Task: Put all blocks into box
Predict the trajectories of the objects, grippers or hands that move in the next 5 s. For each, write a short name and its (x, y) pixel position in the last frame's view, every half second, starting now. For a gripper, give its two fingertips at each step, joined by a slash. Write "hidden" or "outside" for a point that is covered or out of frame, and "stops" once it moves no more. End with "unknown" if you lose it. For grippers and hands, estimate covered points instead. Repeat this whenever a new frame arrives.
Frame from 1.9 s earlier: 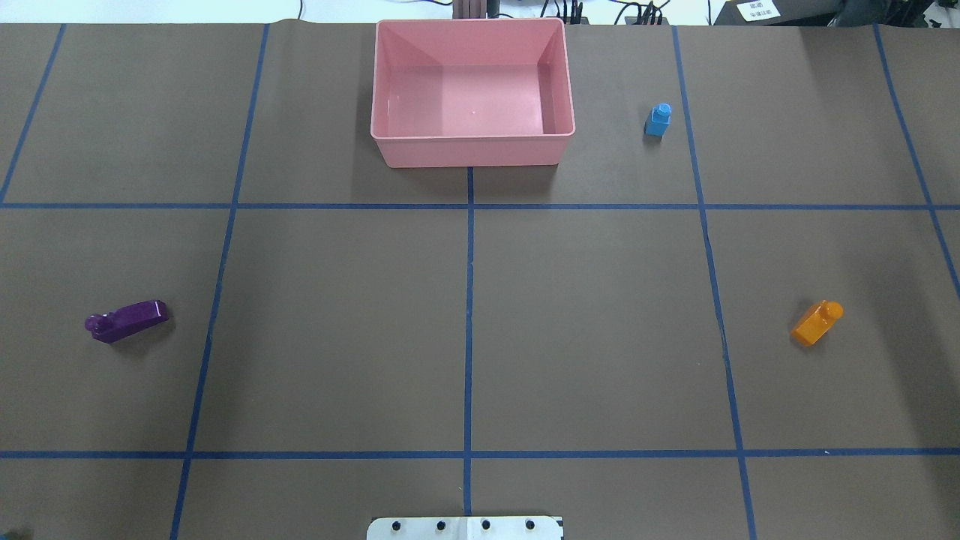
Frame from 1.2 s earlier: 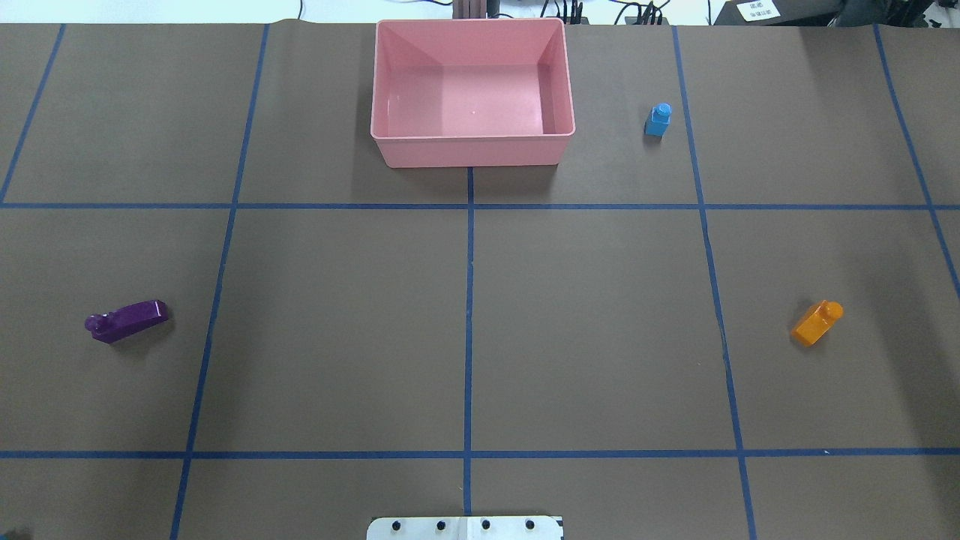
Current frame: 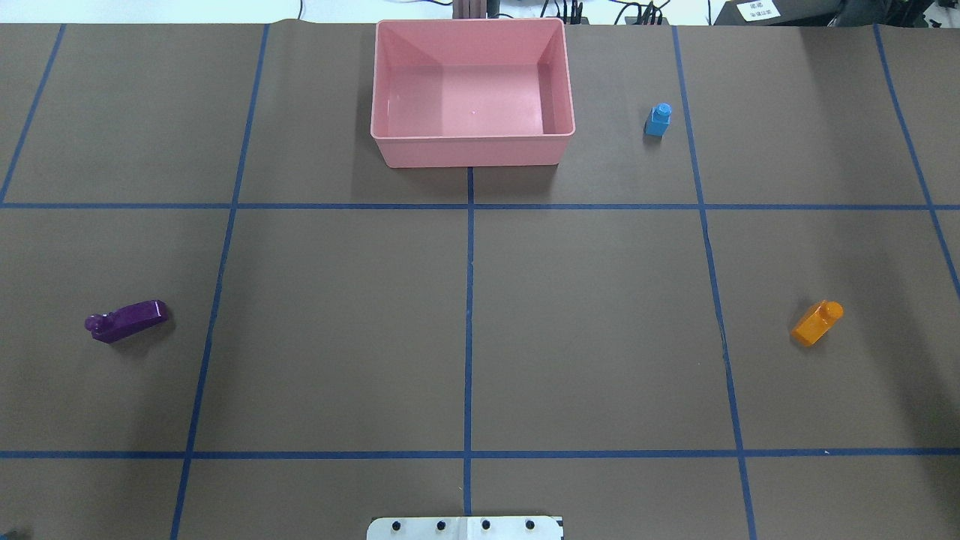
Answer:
orange block: (818, 322) (818, 322) (818, 322) (818, 322) (819, 321) (822, 317) (824, 313) (784, 225) (696, 117) (573, 39) (524, 82)
robot's right gripper: outside (929, 236)/outside (843, 262)/(891, 250) (830, 297)/(888, 310) (804, 308)/(861, 332) (794, 313)/(846, 337) (807, 320)/(829, 328) (801, 249)/(822, 249) (685, 121)/(705, 120) (558, 38)/(578, 38) (507, 58)/(530, 57)

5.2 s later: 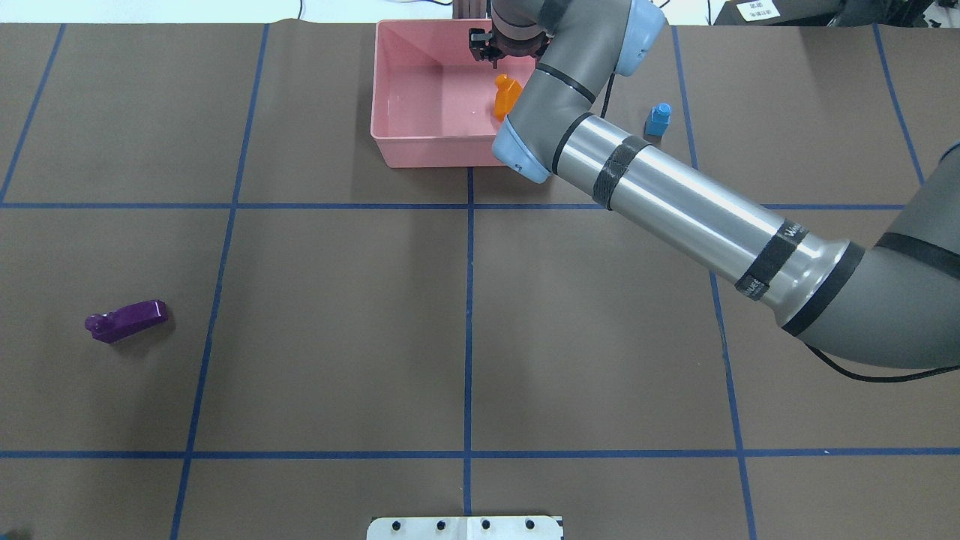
purple block: (127, 321) (127, 321) (127, 321) (127, 321) (127, 321) (127, 319) (131, 312) (158, 288) (257, 208) (368, 108) (415, 80)
robot's left gripper: outside outside outside/(21, 251) (56, 258)/(82, 301) (91, 284)/(116, 328) (99, 299)/(123, 343) (115, 311)/(126, 329) (142, 292)/(157, 302) (253, 208)/(273, 209) (368, 109)/(390, 106) (403, 76)/(424, 72)
robot's right gripper: (500, 62)/(536, 61) (517, 49)/(573, 47) (618, 50)/(677, 44) (710, 64)/(769, 57) (720, 66)/(779, 60) (719, 66)/(778, 59) (720, 67)/(779, 60) (723, 69)/(782, 61) (726, 69)/(783, 61) (713, 61)/(767, 53) (689, 73)/(743, 65)

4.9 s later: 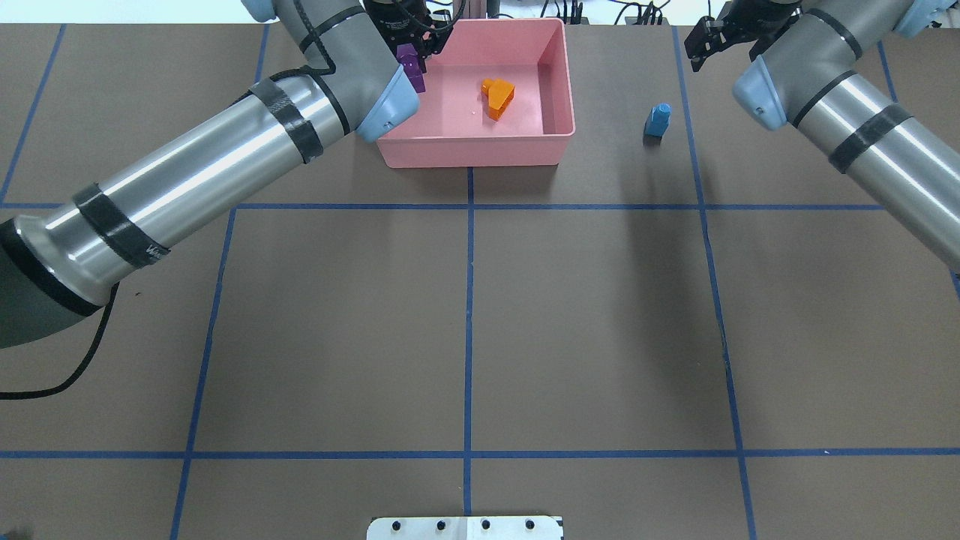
purple block: (410, 66) (432, 121) (439, 125) stops
small blue block: (658, 120) (658, 120) (658, 120) (658, 120) (655, 107) (637, 30) (565, 14) (539, 111) stops
robot's left gripper: (400, 75)/(421, 71) (410, 85)/(449, 81) (405, 82)/(461, 79) (408, 86)/(464, 83) (412, 93)/(468, 90) (397, 99)/(453, 98) (321, 105)/(374, 114) (268, 122)/(318, 136) (229, 186)/(278, 205) (149, 334)/(196, 363) (41, 428)/(85, 469)
robot's right gripper: (696, 68)/(750, 60) (671, 88)/(724, 83) (654, 102)/(705, 102) (643, 115)/(688, 117) (645, 111)/(663, 112) (632, 26)/(652, 29) (557, 7)/(578, 11) (520, 18)/(565, 27) (561, 15)/(621, 22) (654, 40)/(716, 40) (721, 57)/(783, 54)

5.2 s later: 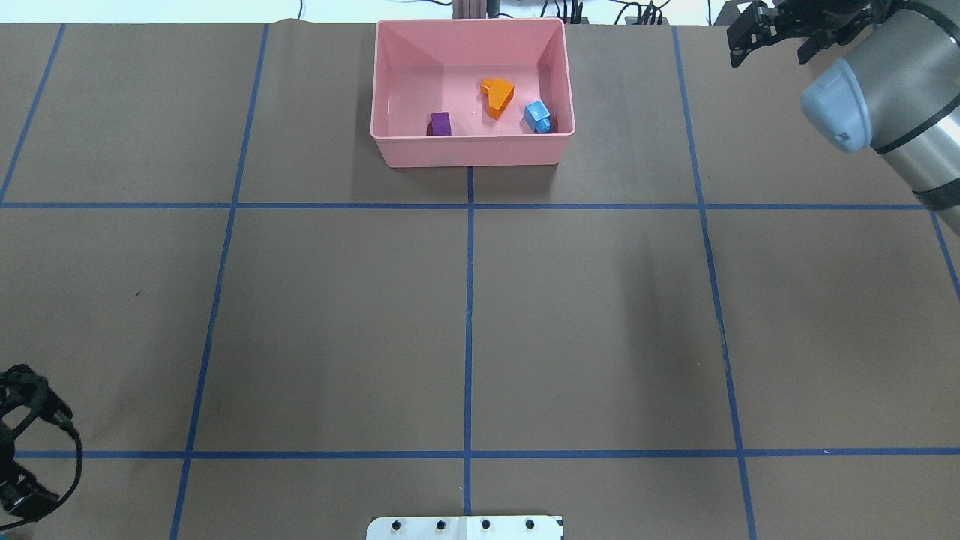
long blue studded block: hidden hidden hidden hidden hidden (147, 465) (300, 324) (402, 187) (395, 123) (390, 64) (401, 101)
robot's left gripper: (10, 455)/(52, 499) outside outside outside outside (140, 445)/(161, 454) (295, 309)/(316, 310) (401, 155)/(422, 150) (391, 66)/(412, 62) (378, 47)/(399, 44) (370, 50)/(425, 50)
robot's right gripper: (734, 62)/(797, 59) (747, 67)/(810, 63) (749, 67)/(812, 63) (748, 66)/(811, 62) (747, 66)/(810, 61) (748, 68)/(810, 64) (750, 72)/(812, 68) (752, 76)/(814, 71) (752, 77)/(814, 72) (753, 81)/(815, 75) (771, 100)/(831, 92)

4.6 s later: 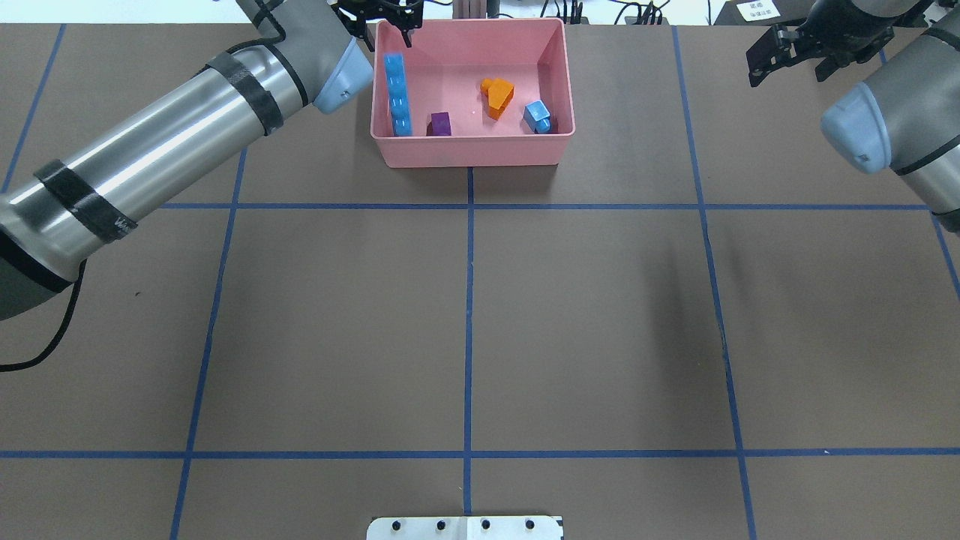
robot's left gripper: (378, 49)/(405, 46) (368, 49)/(423, 51) (305, 35)/(358, 47) (190, 24)/(236, 49) (121, 52)/(161, 80) (105, 70)/(145, 99) (103, 73)/(143, 102) (101, 76)/(141, 106) (101, 79)/(141, 108) (103, 77)/(143, 106) (105, 74)/(147, 101)
robot's right gripper: (754, 82)/(815, 77) (783, 111)/(844, 101) (894, 201)/(958, 186) outside outside outside outside outside outside outside outside

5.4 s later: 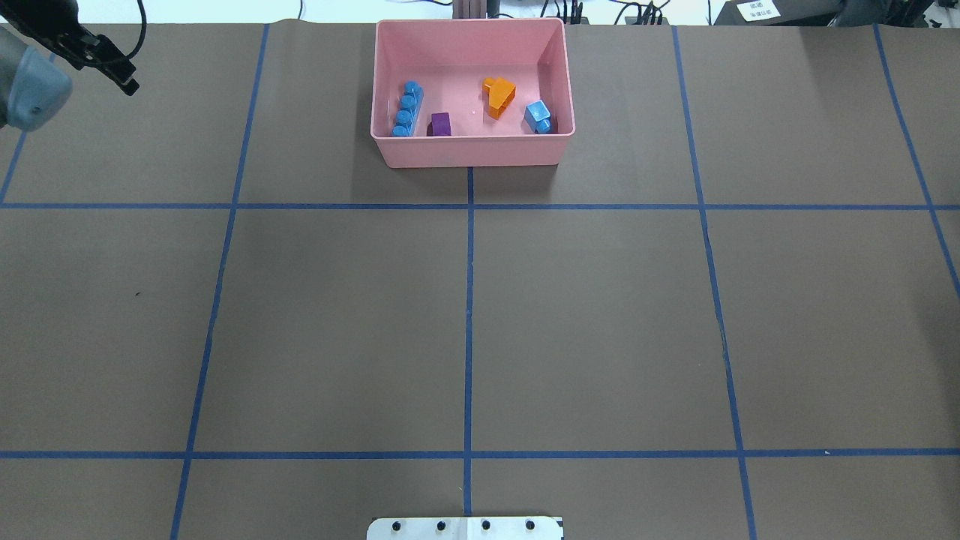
green block: hidden hidden (821, 86) (642, 33) (553, 58) (478, 102) (465, 114) stops
robot's left gripper: (82, 66)/(130, 90) outside/(15, 73) outside outside outside outside outside outside outside outside outside
robot's right gripper: outside outside (802, 70)/(823, 68) (634, 19)/(656, 21) (521, 12)/(541, 14) (481, 36)/(513, 40) (480, 16)/(535, 23) outside outside (875, 40)/(933, 34) outside

